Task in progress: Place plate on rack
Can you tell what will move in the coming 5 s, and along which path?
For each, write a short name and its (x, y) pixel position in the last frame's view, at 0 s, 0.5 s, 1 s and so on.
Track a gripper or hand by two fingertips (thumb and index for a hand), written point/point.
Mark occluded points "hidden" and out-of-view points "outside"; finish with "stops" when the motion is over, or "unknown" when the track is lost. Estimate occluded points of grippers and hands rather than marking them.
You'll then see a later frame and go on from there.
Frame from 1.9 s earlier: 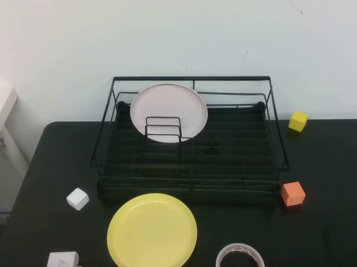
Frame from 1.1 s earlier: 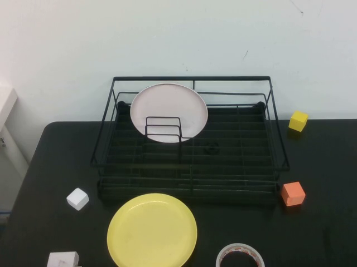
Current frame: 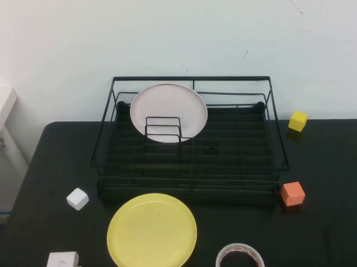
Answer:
yellow plate: (152, 233) (152, 233) (152, 233) (152, 233) (152, 233) (152, 233) (152, 233) (147, 238) (139, 245) (119, 230) (98, 211)
robot's left gripper: outside outside outside (0, 219)/(0, 219) (14, 227)/(14, 227) (13, 226)/(13, 226) (13, 226)/(13, 226) (14, 226)/(14, 226) (23, 235)/(23, 235) (32, 249)/(48, 241) (38, 250)/(53, 243)
robot's right gripper: outside outside outside outside (262, 250)/(262, 250) (190, 236)/(190, 235) (184, 237)/(205, 235) (180, 241)/(193, 244) (182, 248)/(183, 248) (177, 191)/(178, 190) (159, 175)/(159, 174)

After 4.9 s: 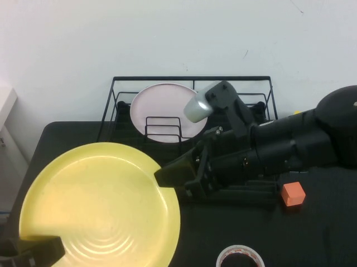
yellow plate: (100, 213) (90, 204) (76, 152) (108, 133) (140, 114) (162, 100) (161, 101) (161, 103) (168, 110) (166, 114) (162, 117)
robot's left gripper: (33, 253)/(57, 241) (37, 232)/(42, 233) (11, 164)/(17, 166) (35, 83)/(40, 88) (111, 64)/(114, 69) (129, 82)/(131, 86) (135, 100)/(136, 104) (134, 80)/(135, 84) (140, 87)/(141, 90) (130, 77)/(144, 97) (89, 18)/(90, 19)
robot's right gripper: (161, 175)/(161, 175) (145, 166)/(149, 156) (179, 123)/(180, 94) (314, 179)/(314, 178) outside outside outside outside outside outside outside

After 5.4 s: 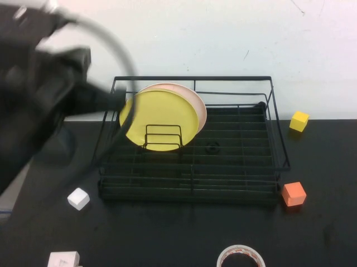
robot's left gripper: (84, 54)/(85, 54) (84, 156)/(84, 156) (82, 166)/(82, 166) (37, 151)/(37, 151) outside outside outside stops

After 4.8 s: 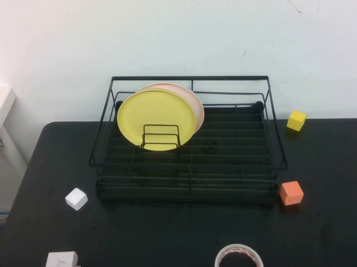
mint green plate: hidden hidden hidden hidden hidden hidden hidden (171, 223) (166, 240) (165, 249) (163, 248)
human hand: outside outside outside outside outside outside outside (208, 216)/(220, 237) (217, 226)/(233, 244) outside outside

